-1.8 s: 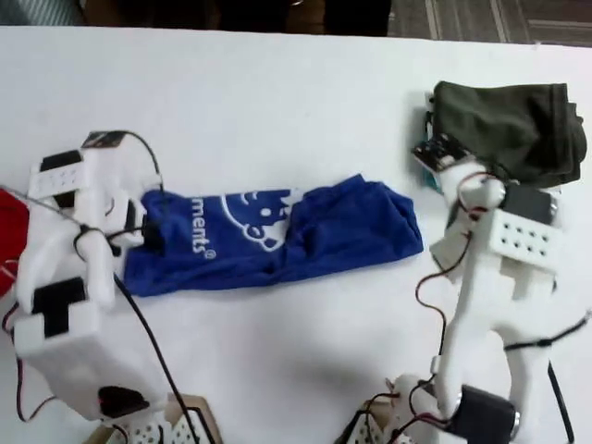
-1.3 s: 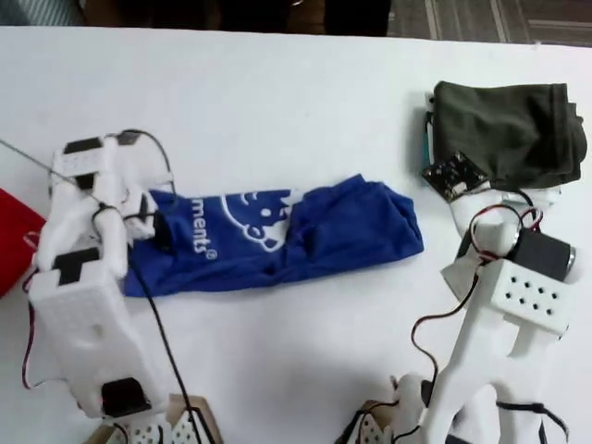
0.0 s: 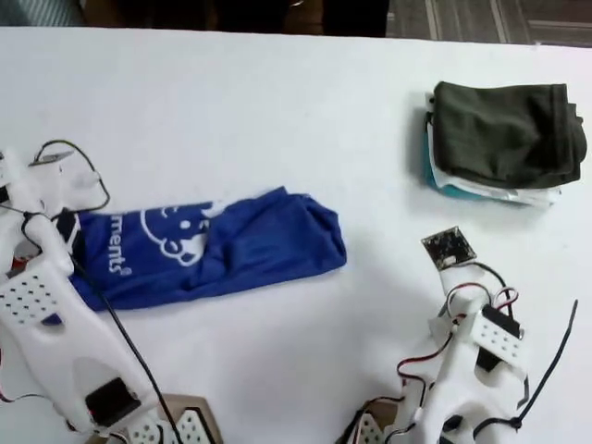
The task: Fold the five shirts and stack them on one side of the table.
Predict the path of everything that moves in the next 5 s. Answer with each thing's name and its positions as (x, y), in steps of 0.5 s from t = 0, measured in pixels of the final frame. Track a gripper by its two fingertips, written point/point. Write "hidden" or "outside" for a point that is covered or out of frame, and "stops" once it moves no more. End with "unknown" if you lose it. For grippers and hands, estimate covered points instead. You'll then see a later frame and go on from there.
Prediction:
blue printed shirt: (196, 252) (225, 247) (253, 242) (269, 240) (276, 241) stops
left gripper: (78, 259)/(70, 261) (163, 237)/(155, 237) (247, 216)/(240, 214) (293, 199)/(281, 196) (313, 185)/(292, 183) (327, 205)/(307, 201) (341, 225)/(321, 218) (309, 206)/(291, 202) (320, 225)/(302, 219) (331, 238)/(317, 232) (322, 228)/(312, 223)

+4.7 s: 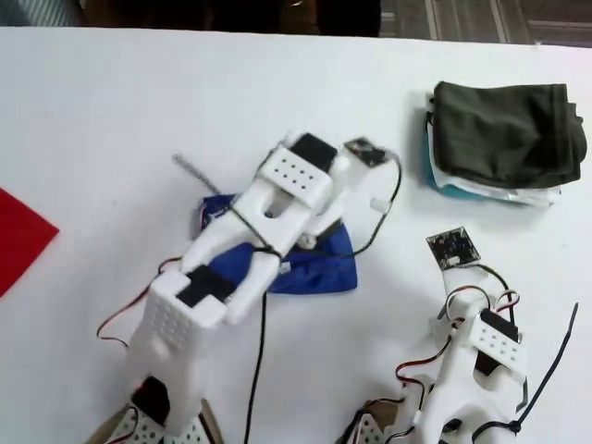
blue printed shirt: (276, 241) (276, 241) (276, 241) (277, 239) (277, 238) (277, 238) (277, 238) (277, 238) (269, 245) (268, 246) (299, 220)
left gripper: (326, 236)/(314, 230) (320, 223)/(310, 218) (314, 210)/(305, 206) (306, 197)/(299, 193) (278, 172)/(263, 170) (218, 159)/(204, 157) (164, 212)/(151, 212) (111, 265)/(98, 267) (101, 277)/(88, 279) stops
right gripper: (439, 328)/(449, 331) (439, 328)/(449, 331) (439, 328)/(449, 331) (439, 328)/(449, 331) (439, 323)/(448, 325) (425, 293)/(438, 295) (368, 259)/(389, 256) (311, 225)/(341, 217) (283, 229)/(313, 219) (285, 230)/(303, 223) (317, 199)/(326, 197)

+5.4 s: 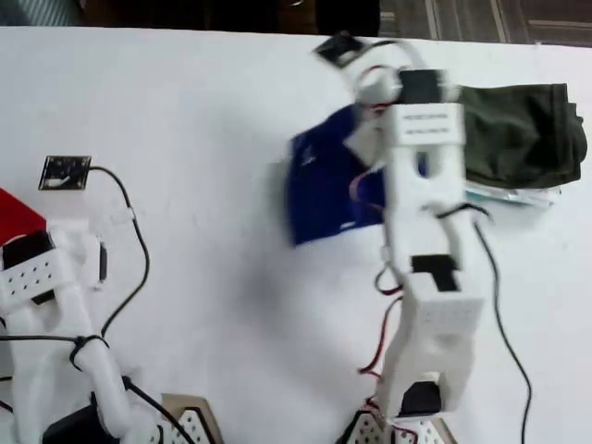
blue printed shirt: (357, 171) (475, 144) (500, 130) (508, 130) (516, 130) stops
left gripper: (101, 277)/(88, 279) (101, 277)/(88, 278) (105, 283)/(92, 285) (105, 283)/(92, 285) (105, 283)/(92, 285) (104, 283)/(91, 285) (99, 282)/(86, 284) (81, 268)/(60, 271) (63, 253)/(34, 259) (44, 239)/(7, 246) (79, 230)/(40, 234)
right gripper: (366, 148)/(375, 146) (488, 135)/(497, 135) (531, 128)/(539, 128) (549, 129)/(558, 130) (566, 131)/(577, 133) (518, 139)/(535, 141) (544, 139)/(557, 141) (510, 182)/(523, 184) (476, 225)/(489, 227) (442, 268)/(455, 270) (435, 308)/(446, 308)

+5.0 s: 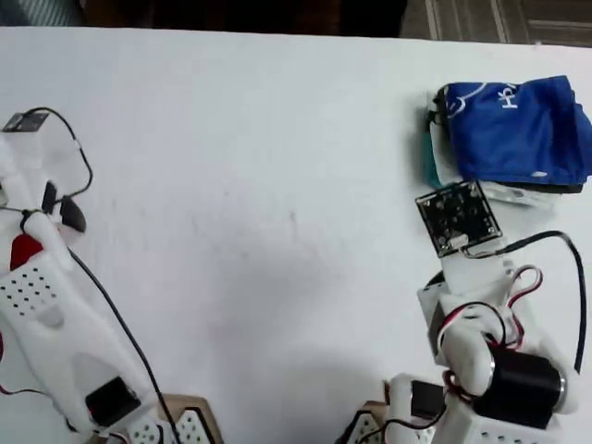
red shirt: (18, 239) (18, 239) (18, 239) (19, 238) (23, 234) (69, 240) (154, 237) (159, 239) (164, 241) stops
left gripper: (81, 229)/(43, 233) (33, 243)/(15, 251) outside outside (33, 226)/(26, 229) (114, 223)/(106, 225) (193, 253)/(182, 249) (161, 273)/(139, 269) (130, 293)/(97, 289) (103, 315)/(65, 313) (90, 266)/(55, 267)
right gripper: (435, 311)/(446, 311) (430, 312)/(441, 312) (427, 309)/(438, 309) (427, 307)/(438, 307) (425, 304)/(436, 304) (420, 299)/(431, 299) (418, 296)/(429, 296) (412, 290)/(423, 290) (405, 284)/(416, 284) (401, 281)/(412, 280) (401, 280)/(412, 279)

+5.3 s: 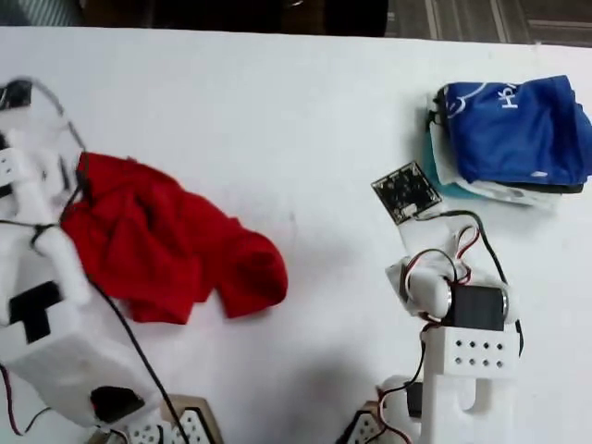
red shirt: (166, 242) (166, 242) (157, 250) (148, 258) (139, 266) (136, 267) (134, 268) (133, 268) (133, 268) (124, 274) (117, 277)
left gripper: (87, 192)/(54, 196) (107, 168)/(94, 174) (81, 203)/(69, 208) (54, 237)/(44, 243) (28, 272)/(19, 277) (22, 281)/(12, 290) (17, 290)/(5, 302) (15, 291)/(2, 306) (17, 281)/(6, 292) (8, 299)/(4, 305) (2, 315)/(0, 321)
right gripper: (401, 280)/(412, 279) (401, 280)/(412, 279) (401, 278)/(412, 277) (402, 276)/(413, 275) (402, 274)/(413, 273) (402, 274)/(413, 273) (402, 274)/(413, 273) (402, 274)/(413, 273) (387, 274)/(398, 272) (311, 248)/(324, 243) (244, 236)/(259, 228)

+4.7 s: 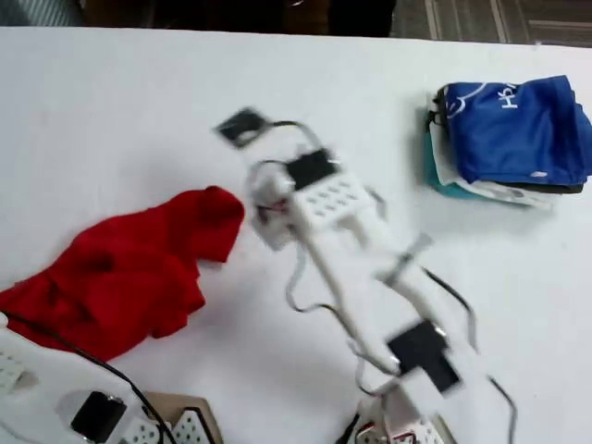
red shirt: (117, 277) (117, 277) (118, 277) (126, 273) (190, 208) (221, 200) (216, 253) (233, 265) (248, 265) stops
left gripper: (2, 314)/(0, 320) (2, 316)/(0, 321) (2, 313)/(0, 318) (3, 294)/(0, 300) (44, 203)/(37, 207) (72, 206)/(65, 210) (94, 262)/(87, 265) (102, 279)/(94, 281) stops
right gripper: (266, 231)/(281, 224) (229, 239)/(244, 231) (203, 239)/(217, 230) (220, 203)/(228, 198) (324, 109)/(332, 106) (368, 100)/(376, 98) (349, 207)/(356, 204) (357, 270)/(377, 265) (348, 253)/(377, 248) (349, 256)/(374, 250) (350, 256)/(368, 251)

